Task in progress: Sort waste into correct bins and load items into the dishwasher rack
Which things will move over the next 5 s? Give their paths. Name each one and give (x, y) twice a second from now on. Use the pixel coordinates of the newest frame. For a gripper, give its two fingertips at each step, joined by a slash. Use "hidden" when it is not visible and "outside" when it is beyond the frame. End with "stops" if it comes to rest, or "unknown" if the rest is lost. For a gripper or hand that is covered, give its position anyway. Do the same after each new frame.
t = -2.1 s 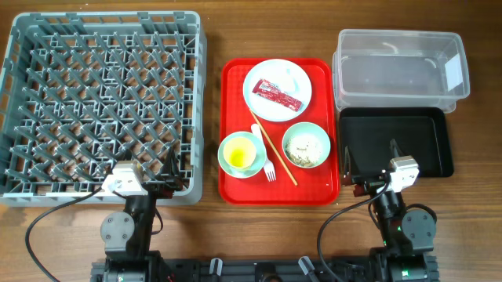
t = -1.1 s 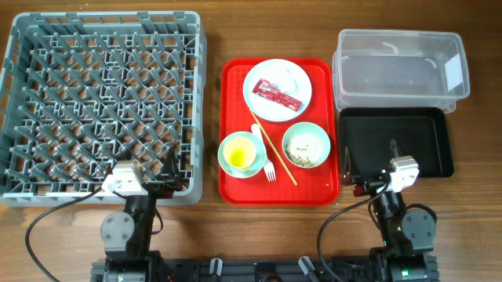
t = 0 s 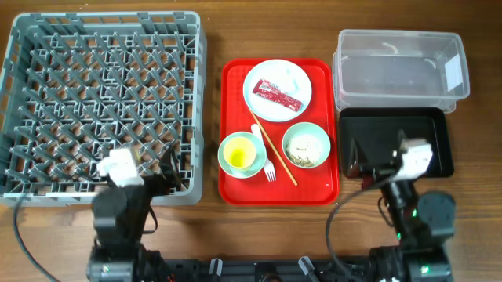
crumpled white napkin: (289, 80) (289, 80) (289, 80) (289, 80) hidden hidden hidden (382, 85) hidden (382, 85) (382, 85)
robot's left gripper: (131, 151)/(170, 146) (131, 136)/(170, 128) (132, 137)/(171, 129) stops
robot's right gripper: (354, 135)/(398, 129) (349, 68)/(394, 62) (306, 61)/(347, 49) (276, 56)/(309, 49) (279, 80)/(299, 80) (287, 87)/(291, 87) (312, 68)/(313, 68) (366, 51)/(393, 64) (296, 56)/(331, 58) (266, 99)/(295, 88) (280, 103)/(289, 100)

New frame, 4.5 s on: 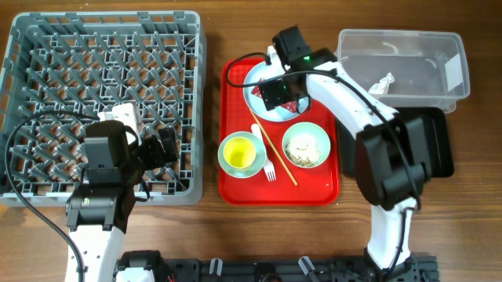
red wrapper: (275, 96) (278, 89) (312, 81) (351, 73) (366, 75) stops
pale green bowl: (306, 145) (306, 145) (306, 145) (306, 145) (306, 145) (306, 145) (306, 145) (308, 147) (314, 152) stops
rice and food scraps: (303, 150) (303, 150) (303, 150) (303, 150) (303, 150) (303, 150) (303, 150) (305, 152) (311, 157) stops
robot's right gripper: (267, 100)/(295, 89) (281, 103)/(288, 100) (304, 83)/(304, 83) (365, 56)/(381, 67) (341, 68)/(364, 76) (278, 124)/(302, 122) (278, 142)/(294, 142) (285, 150)/(293, 151) (292, 152)/(293, 152) (295, 148)/(296, 148) (286, 148)/(306, 149)

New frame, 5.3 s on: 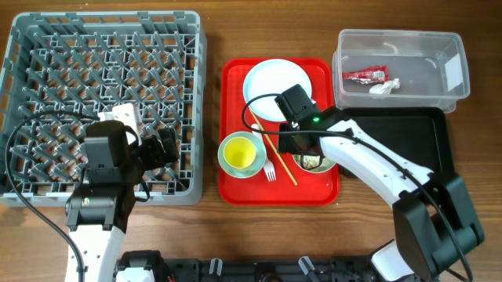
pale green bowl: (315, 150) (325, 141) (336, 133) (347, 125) (362, 123) (378, 121) (391, 118) (395, 112) (399, 105) (364, 100) (320, 94)
rice and food scraps: (311, 154) (322, 146) (333, 138) (344, 129) (362, 135) (380, 141) (395, 146) stops
robot's right gripper: (284, 142)/(302, 144) (289, 146)/(290, 147) (290, 143)/(291, 143) (328, 114)/(328, 114) (366, 108)/(366, 108) (376, 104)/(376, 104) (408, 99)/(407, 99) (417, 89)/(417, 89) (418, 88)/(417, 88) (377, 101)/(377, 102) (305, 65)/(305, 65)

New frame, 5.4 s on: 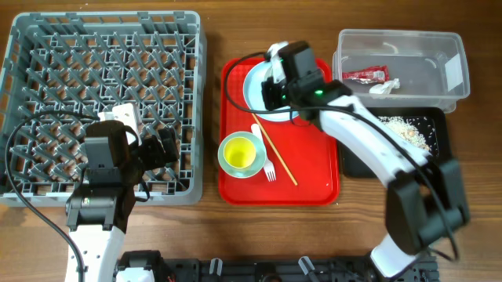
pale green bowl: (284, 90) (276, 91) (271, 91) stops
yellow cup: (239, 153) (239, 153) (239, 153) (240, 152) (246, 136) (260, 99) (246, 96) (241, 99) (240, 102) (241, 105) (244, 108)
robot's left gripper: (133, 140)/(172, 132) (133, 140)/(172, 132) (133, 140)/(172, 132) (133, 140)/(172, 132) (133, 140)/(172, 132) (169, 110)/(200, 107) (224, 98)/(235, 116) (239, 99)/(243, 124) (239, 97)/(243, 124) (241, 99)/(245, 122) (243, 101)/(245, 122)
robot's right gripper: (267, 87)/(268, 87) (261, 101)/(274, 97) (249, 117)/(267, 110) (246, 148)/(256, 145) (259, 150)/(259, 150) (285, 93)/(285, 93) (261, 95)/(261, 95) (255, 100)/(255, 100) stops

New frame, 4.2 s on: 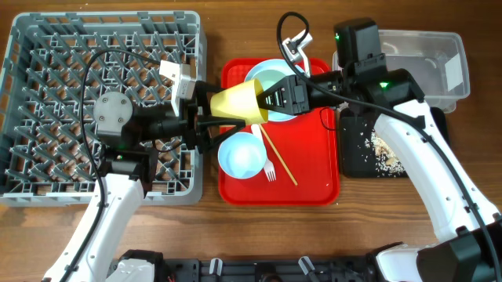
yellow cup: (239, 103) (242, 106) (237, 107) (199, 103) (160, 98) (132, 105) (119, 127) stops
robot's left gripper: (239, 97)/(243, 124) (241, 99)/(245, 121) (245, 106)/(247, 124) (207, 99)/(213, 107) (166, 112)/(176, 106) (107, 131)/(124, 117) (109, 143)/(125, 129) (106, 143)/(137, 118) (148, 111)/(185, 97) (229, 138)/(266, 143) (259, 168)/(265, 169)
robot's right gripper: (255, 102)/(255, 102) (255, 103)/(255, 103) (254, 104)/(259, 104) (270, 98)/(284, 100) (313, 105)/(328, 108) (330, 96)/(348, 99) (330, 97)/(348, 99) (331, 98)/(348, 100) (327, 98)/(352, 102) (350, 95)/(377, 106) (350, 95)/(377, 106)

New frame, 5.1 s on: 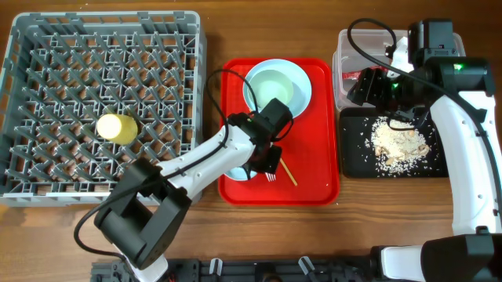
light blue bowl: (240, 157) (229, 128) (173, 89) (168, 82) (167, 82) (163, 81) (164, 79) (148, 81) (148, 88) hidden (142, 96)
robot's left gripper: (263, 166)/(263, 166) (252, 126)/(252, 126) (174, 79)/(174, 79) (174, 77)/(174, 77) (162, 75)/(162, 75) (162, 74)/(162, 74) (164, 73)/(164, 73) (149, 91)/(151, 87) (134, 94)/(141, 84) (177, 70)/(197, 72) (261, 61)/(292, 74)
robot's right gripper: (350, 95)/(377, 106) (350, 97)/(377, 108) (350, 97)/(377, 108) (350, 97)/(377, 108) (350, 97)/(377, 108) (350, 97)/(377, 108) (350, 98)/(377, 108) (350, 98)/(377, 109) (350, 98)/(377, 109) (362, 98)/(392, 111) (379, 103)/(410, 119)

